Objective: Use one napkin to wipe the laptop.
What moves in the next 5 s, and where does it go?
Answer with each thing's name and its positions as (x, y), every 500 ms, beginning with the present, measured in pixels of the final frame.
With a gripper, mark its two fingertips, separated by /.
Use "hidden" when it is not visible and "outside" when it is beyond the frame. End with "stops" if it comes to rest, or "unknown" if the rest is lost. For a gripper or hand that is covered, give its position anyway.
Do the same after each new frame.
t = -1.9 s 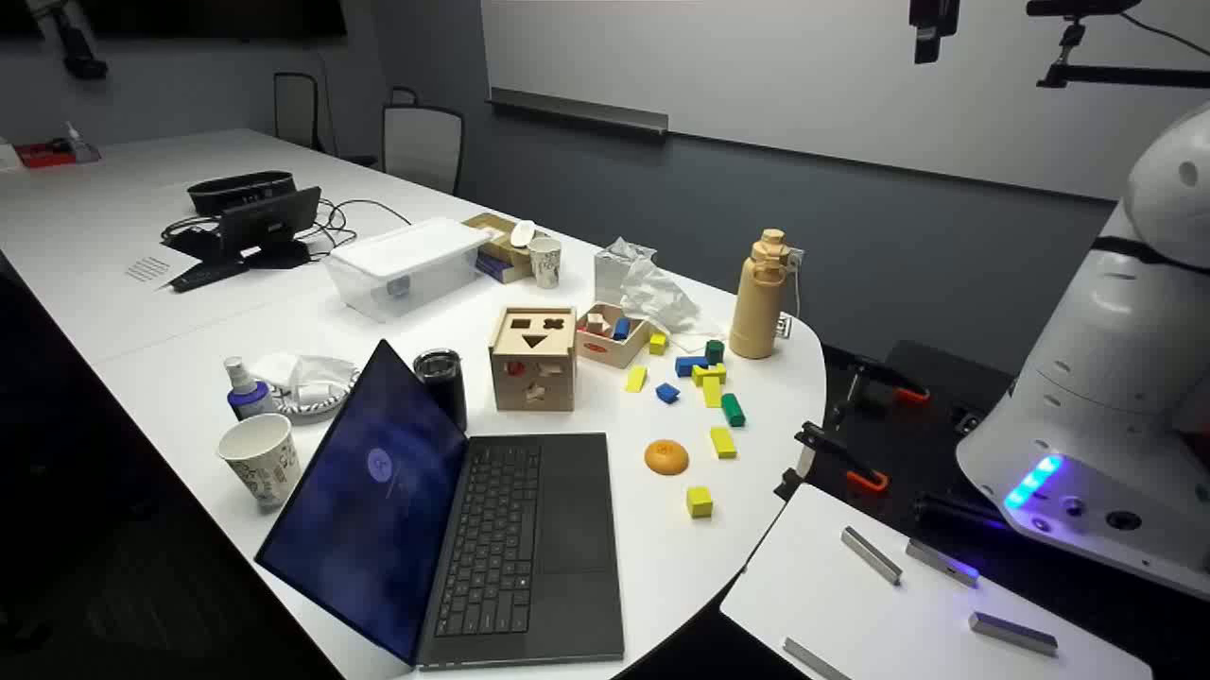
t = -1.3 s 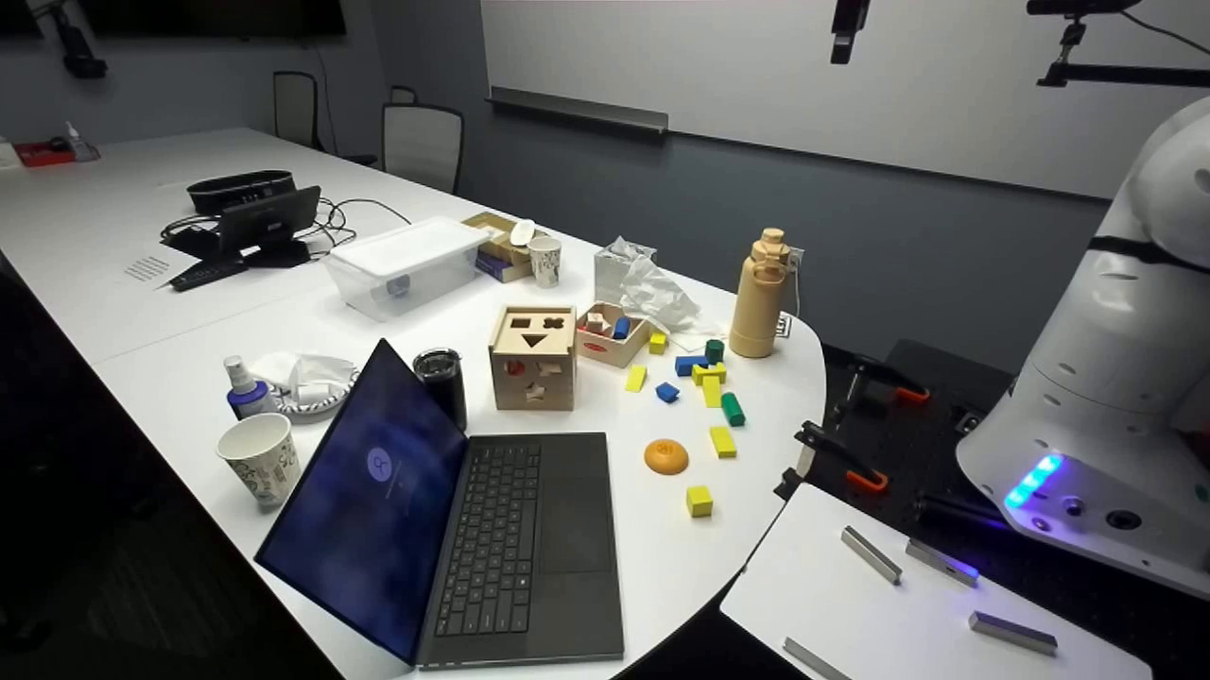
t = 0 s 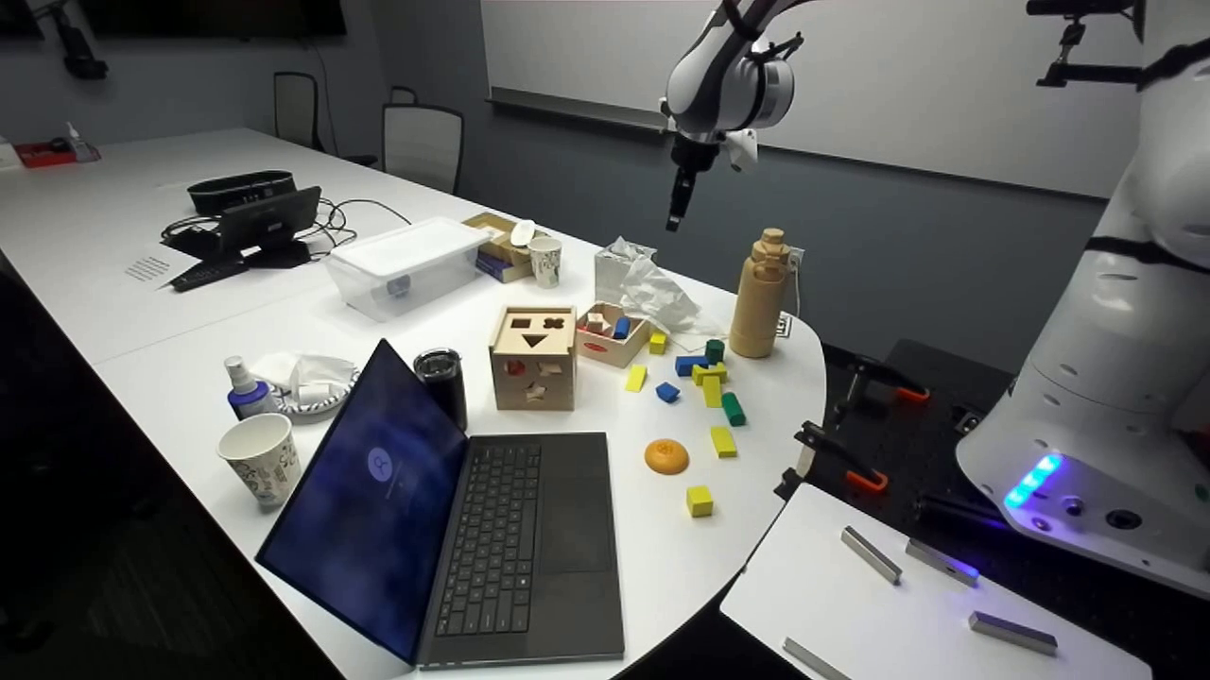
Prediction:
white napkin: (654, 297) (654, 297) (654, 297) (654, 297) (654, 298) (648, 289) (631, 259) (613, 229) (559, 224) (498, 243) (491, 258)
gripper: (676, 206)/(672, 229) (673, 230)/(671, 252) (669, 247)/(666, 267) (662, 261)/(659, 281) (663, 276)/(661, 290) (656, 289)/(655, 292) (658, 261)/(658, 261) (647, 214)/(647, 214) (570, 215)/(570, 216) (510, 236)/(510, 236) (505, 257)/(506, 257)

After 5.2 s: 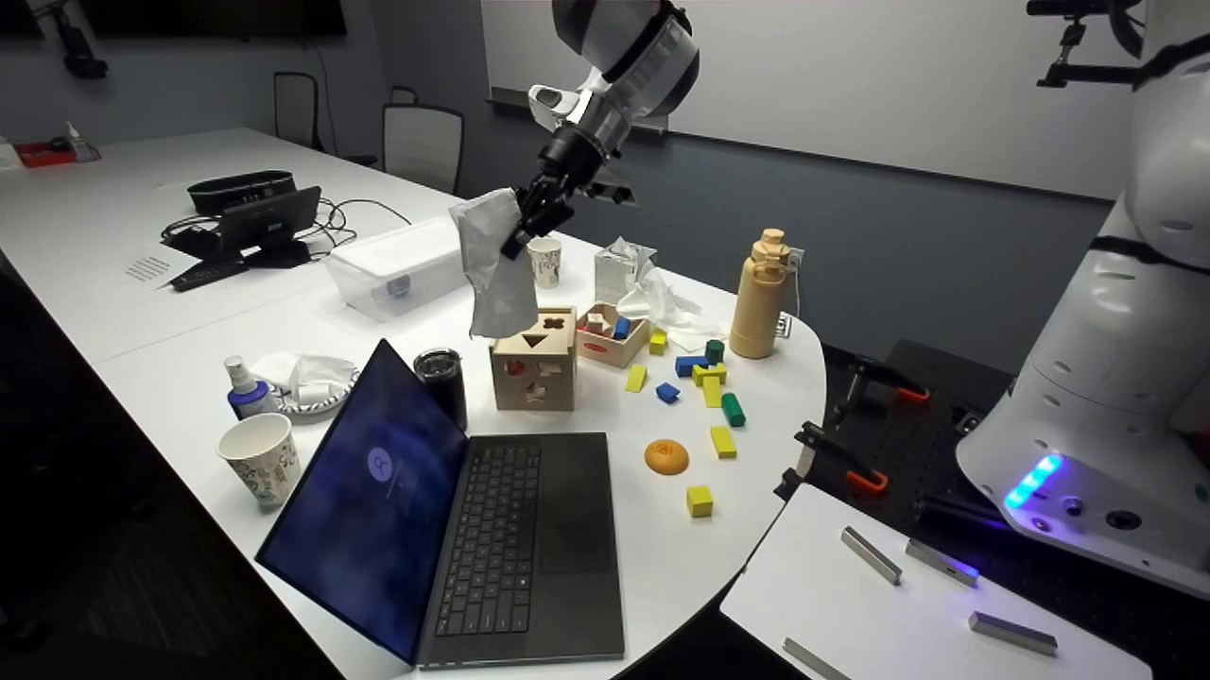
white napkin: (495, 263) (490, 285) (455, 348) (407, 395) (376, 428) (361, 421) (374, 429) (398, 431) (422, 412) (424, 402) (412, 406)
gripper: (508, 257)/(508, 257) (505, 275)/(506, 275) (465, 339)/(466, 339) (419, 383)/(419, 384) (388, 422)/(389, 422) (379, 426)/(379, 426) (392, 424)/(391, 424) (415, 420)/(415, 421) (433, 394)/(432, 395) (448, 375)/(448, 375) (409, 382)/(409, 383)

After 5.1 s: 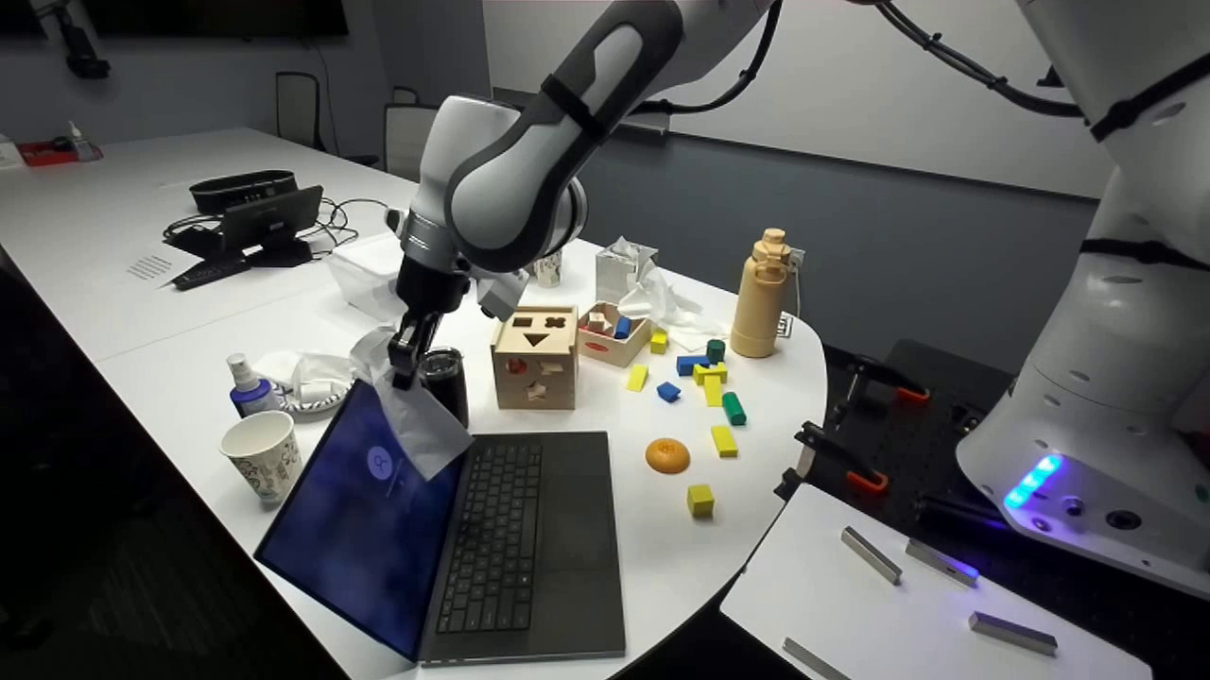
white napkin: (410, 406) (399, 440) (391, 479) (366, 516) (380, 514) (381, 494) (384, 477) (387, 461) (376, 462) (360, 472) (372, 491)
gripper: (402, 384)/(402, 384) (382, 410)/(382, 410) (368, 443)/(368, 444) (335, 469)/(335, 469) (346, 471)/(346, 471) (353, 455)/(352, 455) (354, 441)/(353, 441) (362, 424)/(361, 424) (341, 420)/(340, 420) (327, 430)/(327, 431) (347, 440)/(346, 440)

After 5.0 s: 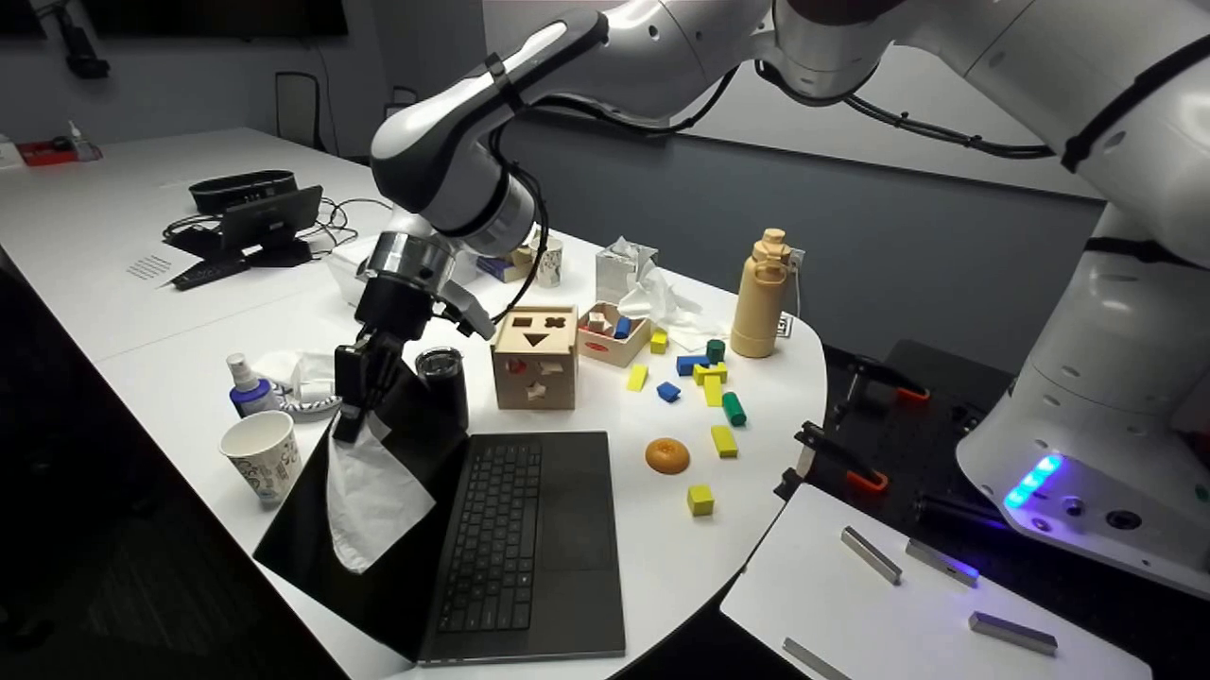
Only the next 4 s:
white napkin: (372, 491) (378, 486) (399, 418) (489, 317) (594, 223) (638, 241) (650, 250) (663, 259) (673, 266)
gripper: (347, 440)/(346, 440) (353, 433)/(352, 433) (365, 374)/(364, 374) (486, 233)/(486, 233) (583, 196)/(582, 197) (628, 220)/(627, 221) (652, 228)/(652, 229) (670, 228)/(669, 228) (677, 228)/(670, 232)

